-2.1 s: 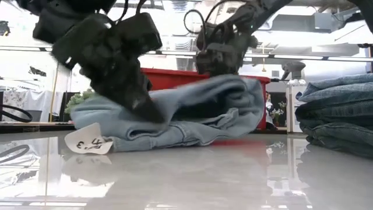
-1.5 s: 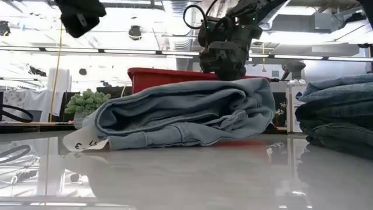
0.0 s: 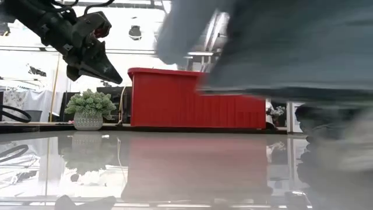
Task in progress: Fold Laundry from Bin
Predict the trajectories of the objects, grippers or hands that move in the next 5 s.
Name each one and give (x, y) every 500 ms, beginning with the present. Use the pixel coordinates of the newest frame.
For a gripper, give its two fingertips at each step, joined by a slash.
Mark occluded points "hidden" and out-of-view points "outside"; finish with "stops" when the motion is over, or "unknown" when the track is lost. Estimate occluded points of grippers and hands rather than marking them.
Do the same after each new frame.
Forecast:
folded light blue jeans: (286, 41) (356, 12) hidden hidden hidden hidden (368, 26) (367, 30) (353, 39) (340, 52) (333, 51)
robot's left gripper: (121, 81)/(121, 81) (123, 83)/(123, 83) (125, 85)/(125, 85) (126, 86)/(126, 86) (127, 85)/(127, 85) (127, 85)/(127, 85) (126, 85)/(126, 85) (126, 85)/(126, 85) (126, 84)/(126, 84) (126, 86)/(126, 86) (143, 66)/(143, 66)

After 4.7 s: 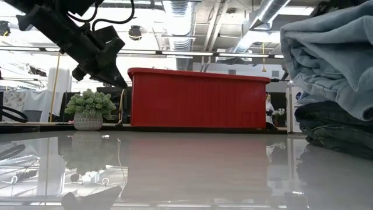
folded light blue jeans: (335, 58) (332, 47) (312, 32) hidden hidden hidden hidden hidden (344, 65) (340, 71) (340, 68)
robot's left gripper: (126, 86)/(126, 86) (162, 47)/(162, 47) (248, 36)/(248, 36) outside outside outside outside outside (268, 108)/(268, 108) (272, 67)/(272, 67) (265, 78)/(265, 78)
robot's right gripper: (372, 25)/(368, 28) outside outside outside outside outside outside outside outside outside outside

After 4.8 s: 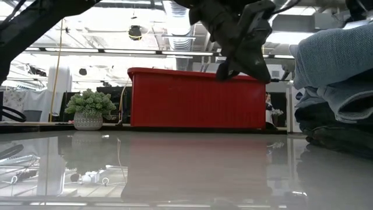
folded light blue jeans: (339, 70) (341, 66) (343, 64) (345, 68) (345, 68) (345, 65) (339, 68) (339, 73) (340, 78) (341, 83) (340, 80)
stack of folded jeans: (338, 114) (338, 114) (338, 115) (337, 118) (337, 118) (335, 118) (329, 119) (328, 120) stops
robot's left gripper: (265, 78)/(265, 78) (272, 87)/(272, 87) (345, 40)/(345, 40) outside (295, 37)/(295, 37) (300, 22)/(300, 22) (293, 48)/(293, 48) (307, 79)/(307, 79) (355, 40)/(355, 40) (223, 86)/(223, 86) (200, 34)/(200, 34)
robot's right gripper: outside outside outside outside outside outside outside outside (336, 48)/(336, 48) outside (338, 48)/(340, 49)

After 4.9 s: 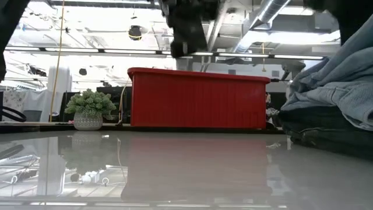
robot's left gripper: (203, 49)/(203, 49) outside outside (159, 40)/(162, 38) (157, 42)/(161, 40) (157, 41)/(160, 40) (158, 39)/(162, 38) (161, 38)/(165, 36) (175, 62)/(180, 60) (171, 89)/(175, 88) (171, 104)/(175, 103)
robot's right gripper: (351, 74)/(354, 74) outside (225, 10)/(226, 10) (220, 81)/(220, 81) (214, 89)/(214, 89) (201, 89)/(201, 89) (196, 89)/(196, 89) (195, 76)/(196, 77) (212, 62)/(216, 64) (213, 71)/(217, 71) (214, 73)/(217, 74)

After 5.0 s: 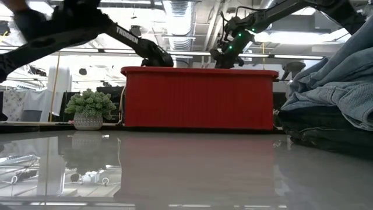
robot's left gripper: (171, 104)/(175, 103) (169, 106)/(173, 107) (161, 102)/(168, 103) (158, 109)/(166, 109) (161, 109)/(161, 109) (166, 76)/(166, 76) (164, 23)/(164, 23) (175, 66)/(179, 66) (172, 99)/(181, 97) (165, 107)/(175, 104) (160, 117)/(170, 116)
robot's right gripper: (214, 73)/(217, 74) (214, 73)/(218, 74) (218, 75)/(222, 75) (218, 75)/(222, 75) (217, 72)/(221, 73) (217, 60)/(221, 61) (216, 61)/(219, 61) (218, 67)/(223, 68) stops

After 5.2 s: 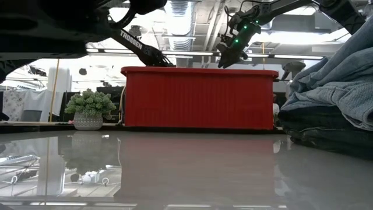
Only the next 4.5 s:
black garment with white logo: hidden hidden hidden hidden (140, 26) (71, 54) (172, 88) (169, 109) (181, 83) (166, 118)
robot's left gripper: (162, 118)/(166, 117) (174, 96)/(174, 96) (174, 61)/(174, 61) outside outside outside outside (143, 47)/(143, 47) (166, 9)/(166, 9) (152, 82)/(152, 82)
robot's right gripper: (218, 68)/(223, 69) (218, 67)/(223, 68) (218, 66)/(223, 66) (218, 65)/(223, 66) (200, 49)/(204, 54) (186, 0)/(187, 11) outside outside/(248, 8) outside/(231, 6) (219, 9)/(213, 22)

